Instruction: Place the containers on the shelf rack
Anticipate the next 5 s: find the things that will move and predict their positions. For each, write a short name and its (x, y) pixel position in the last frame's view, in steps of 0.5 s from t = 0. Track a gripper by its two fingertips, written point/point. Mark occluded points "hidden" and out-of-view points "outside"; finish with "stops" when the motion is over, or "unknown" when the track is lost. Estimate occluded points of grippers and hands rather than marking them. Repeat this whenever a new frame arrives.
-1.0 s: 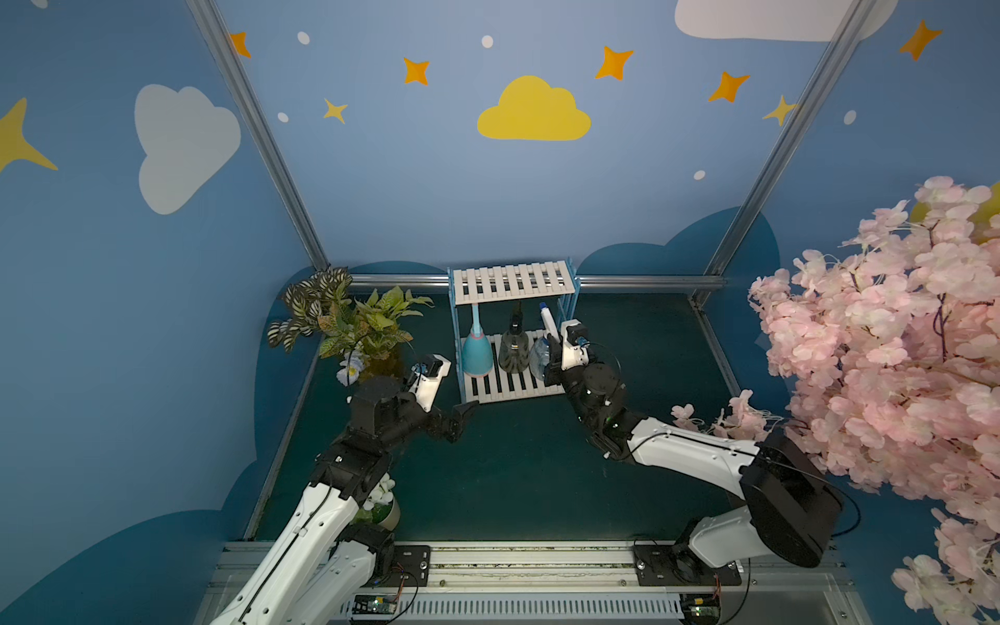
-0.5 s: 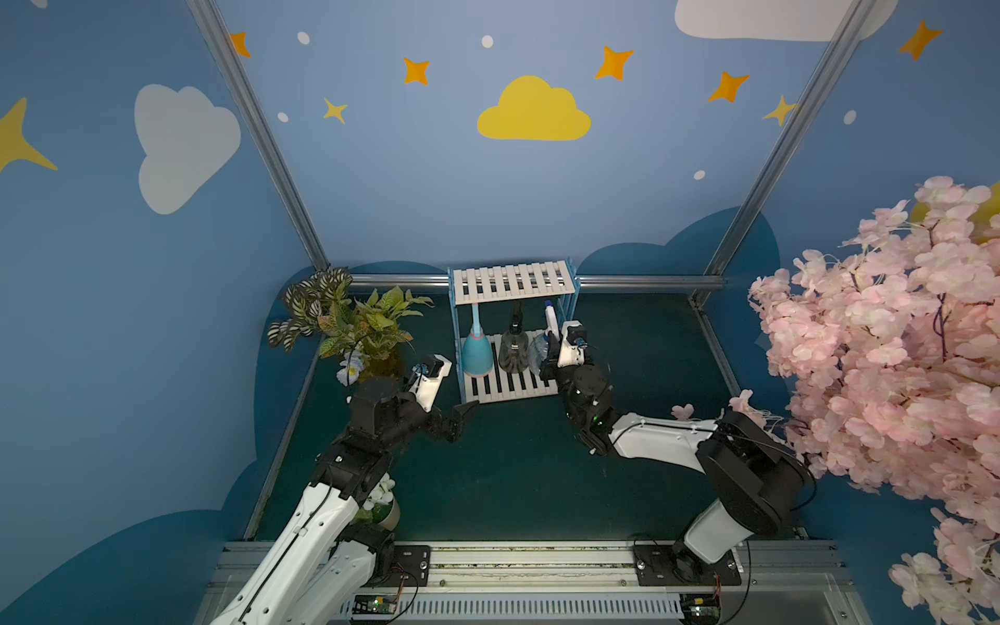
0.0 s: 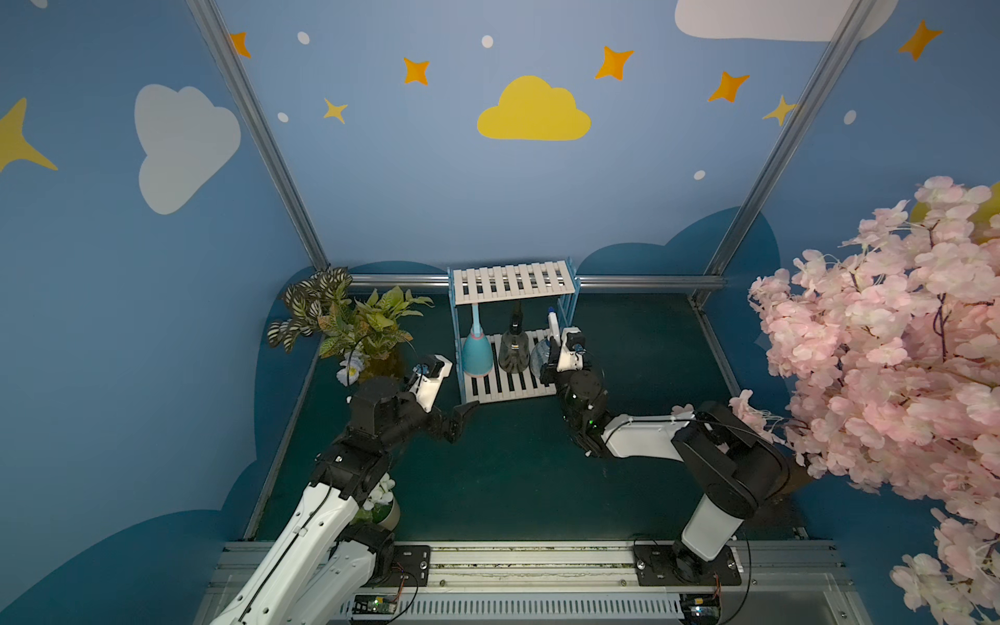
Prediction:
left gripper: (477, 403)/(469, 411) (477, 403)/(469, 411) (477, 403)/(469, 411) (477, 403)/(469, 411) (477, 403)/(469, 411) (476, 403)/(468, 411) (459, 401)/(454, 412) (442, 399)/(440, 412) (442, 398)/(441, 413) (439, 383)/(438, 400) (439, 383)/(438, 400)
right gripper: (541, 372)/(552, 345) (539, 369)/(550, 344) (539, 369)/(550, 344) (537, 369)/(547, 343) (533, 368)/(540, 341) (551, 376)/(556, 351) (595, 385)/(599, 364) (638, 394)/(643, 377) (645, 399)/(647, 382) (635, 402)/(635, 384) (633, 402)/(633, 384)

